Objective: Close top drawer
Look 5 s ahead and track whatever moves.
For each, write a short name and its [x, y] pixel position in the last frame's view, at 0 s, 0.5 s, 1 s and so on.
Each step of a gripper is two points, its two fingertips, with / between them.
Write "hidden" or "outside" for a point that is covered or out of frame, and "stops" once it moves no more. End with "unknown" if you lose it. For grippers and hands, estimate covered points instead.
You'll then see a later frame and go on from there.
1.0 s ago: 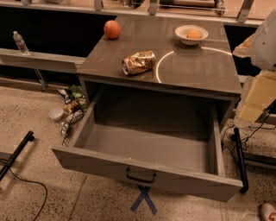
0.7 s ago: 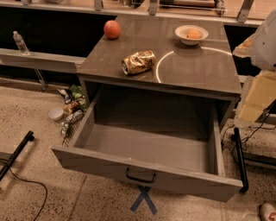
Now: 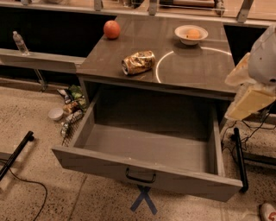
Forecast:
grey top drawer with black handle: [149, 140] [149, 140] [149, 140] [149, 140] [149, 140] [149, 140] [149, 140] [149, 140] [149, 139] [150, 136] [151, 133]
robot gripper with yellow fingers: [226, 82]/[226, 117] [215, 108]/[215, 133] [204, 134]/[204, 148] [197, 153]/[197, 161] [198, 159]/[198, 168] [198, 169]/[198, 177] [194, 180]/[194, 186] [188, 181]/[187, 187] [185, 179]/[184, 186] [187, 175]/[186, 181] [189, 171]/[188, 177]

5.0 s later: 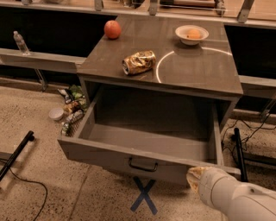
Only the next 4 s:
grey top drawer with black handle: [151, 133] [152, 126] [153, 119] [155, 113] [156, 108] [156, 106] stops
robot gripper with yellow fingers: [189, 171]/[188, 177] [185, 159]/[183, 165] [180, 148]/[179, 154] [177, 138]/[176, 144] [176, 130]/[175, 136] [177, 126]/[175, 133] [178, 123]/[176, 129] [178, 127]/[176, 133] [176, 138]/[175, 144]

